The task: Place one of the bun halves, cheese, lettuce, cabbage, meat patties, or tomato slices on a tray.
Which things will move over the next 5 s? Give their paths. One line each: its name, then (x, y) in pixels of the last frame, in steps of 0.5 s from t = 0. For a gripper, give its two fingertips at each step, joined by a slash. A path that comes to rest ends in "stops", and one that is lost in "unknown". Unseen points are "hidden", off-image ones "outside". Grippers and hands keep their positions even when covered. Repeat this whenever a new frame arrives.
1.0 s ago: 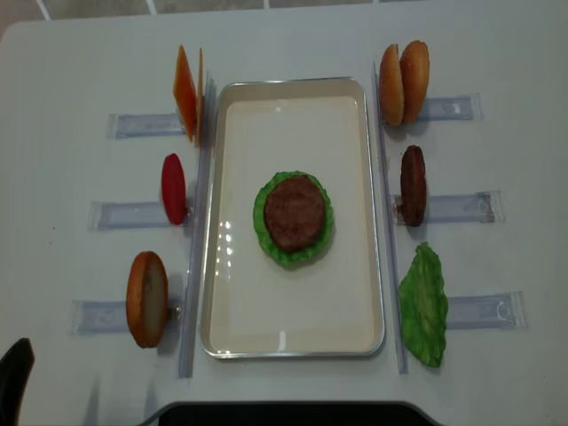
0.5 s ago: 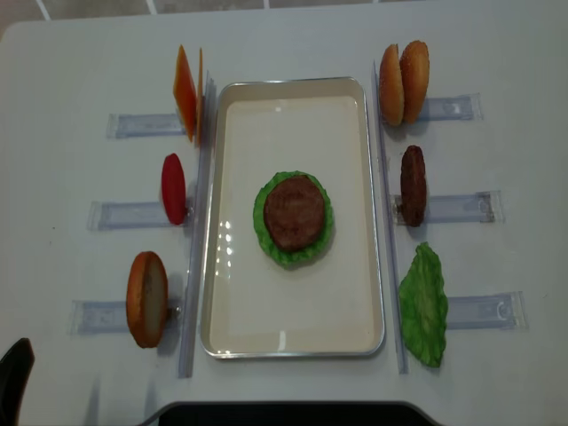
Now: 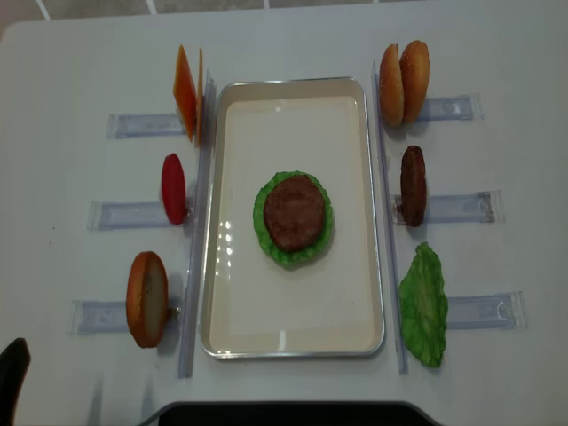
orange cheese slice: (200, 98) (200, 98) (200, 98) (200, 98) (200, 98) (200, 98) (199, 98) (199, 100) (204, 124) (225, 209) (261, 196)
robot's left gripper: outside/(27, 324) outside/(17, 324) (5, 249)/(49, 239) (48, 115)/(84, 105) (123, 74)/(159, 64) (156, 68)/(192, 56) (176, 99)/(209, 90) (185, 82)/(187, 81) (196, 131)/(199, 130) (224, 203)/(226, 202) (281, 166)/(283, 165)

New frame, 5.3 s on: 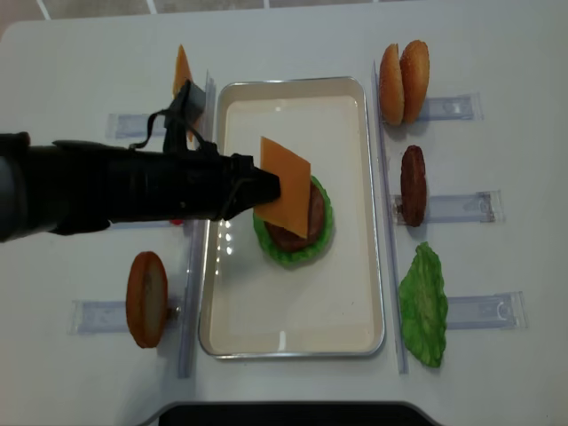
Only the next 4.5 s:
orange cheese slice: (283, 187) (292, 199) (288, 203) (283, 207) (280, 209) stops
robot's left gripper: (290, 189)/(291, 188) (295, 196)/(296, 195) (289, 198)/(291, 196) (246, 217)/(274, 195) (208, 160)/(242, 140) (97, 116)/(142, 107) outside/(19, 137) outside/(19, 297) outside/(32, 328) outside/(13, 323)

